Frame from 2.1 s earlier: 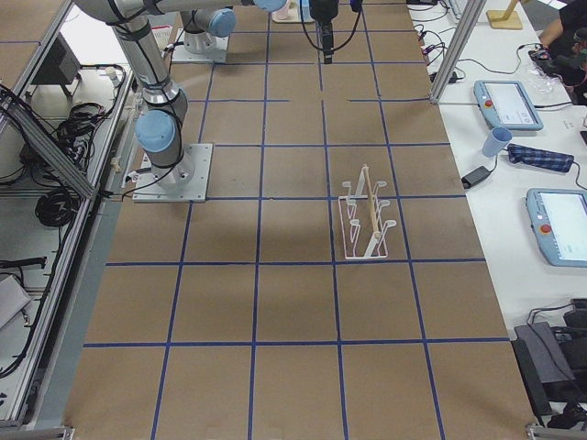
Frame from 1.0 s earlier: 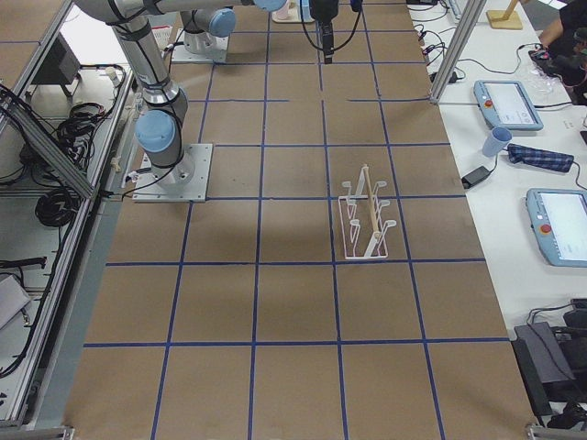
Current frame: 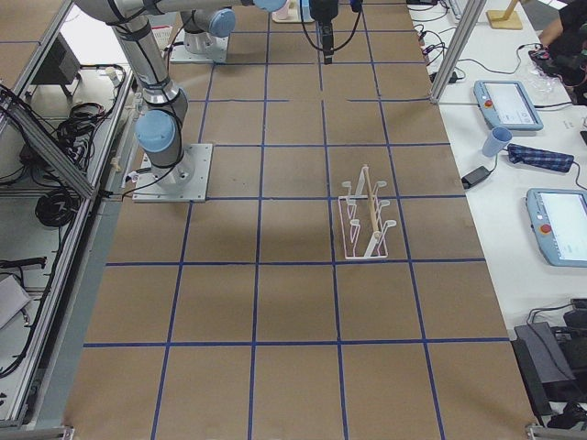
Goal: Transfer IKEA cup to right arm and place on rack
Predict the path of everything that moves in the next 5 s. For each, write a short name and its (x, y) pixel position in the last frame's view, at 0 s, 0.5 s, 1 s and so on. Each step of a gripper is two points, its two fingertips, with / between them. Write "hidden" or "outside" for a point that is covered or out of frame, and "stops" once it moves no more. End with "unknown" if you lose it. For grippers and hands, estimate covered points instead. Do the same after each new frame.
robot's left gripper: outside outside outside outside (328, 13)/(328, 12) (318, 25)/(317, 25) (309, 29)/(309, 28) stops
robot's right gripper: (326, 44)/(328, 63) (323, 44)/(325, 65) (318, 48)/(316, 71) (316, 51)/(308, 78) (312, 39)/(299, 69) (312, 23)/(295, 53) (314, 21)/(294, 48) (311, 22)/(284, 39) (315, 21)/(288, 37) (315, 14)/(289, 30) (321, 11)/(294, 28)

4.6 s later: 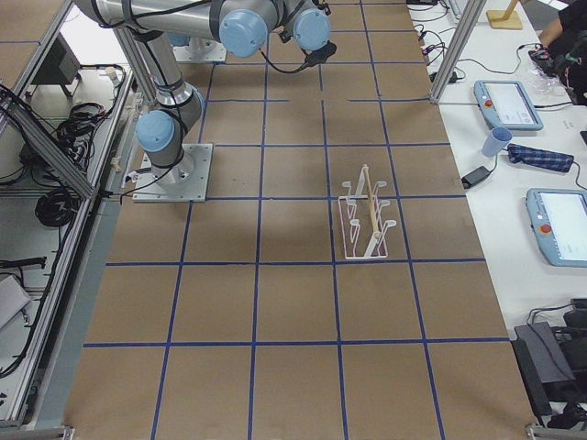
light blue cup: hidden hidden hidden hidden hidden hidden hidden (314, 77) (327, 123) (337, 146) (347, 167)
robot's left gripper: (306, 25)/(306, 25) (306, 25)/(306, 24) (306, 25)/(306, 24) (306, 25)/(306, 24) (307, 29)/(306, 17) (310, 34)/(306, 5) (314, 26)/outside (316, 12)/outside outside outside outside
robot's right gripper: (316, 12)/(289, 29) (321, 12)/(295, 28) (321, 12)/(296, 29) (317, 14)/(298, 27) (317, 14)/(299, 26) (319, 16)/(301, 28) (320, 33)/(304, 48) (326, 65)/(314, 82) (336, 108)/(331, 124) (351, 137)/(352, 152) (357, 153)/(360, 168)

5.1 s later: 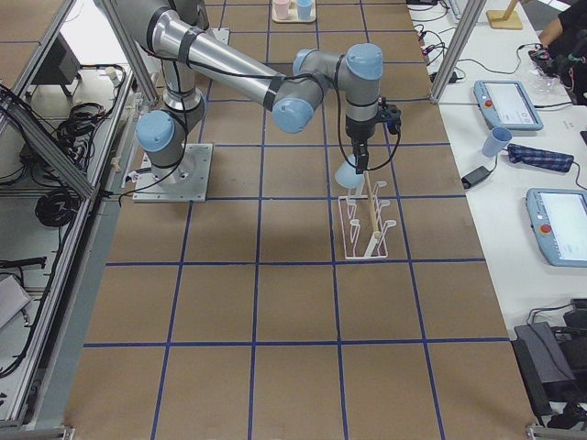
light blue cup: (349, 173) (347, 180) (344, 187) (342, 192) stops
robot's right gripper: (357, 158)/(360, 173) (353, 165)/(355, 181) (349, 170)/(351, 186) (352, 167)/(355, 189) (346, 144)/(349, 167) (319, 106)/(321, 129) (314, 81)/(317, 102) (311, 51)/(317, 70) (311, 38)/(315, 57) (320, 37)/(321, 56) (324, 39)/(325, 57)

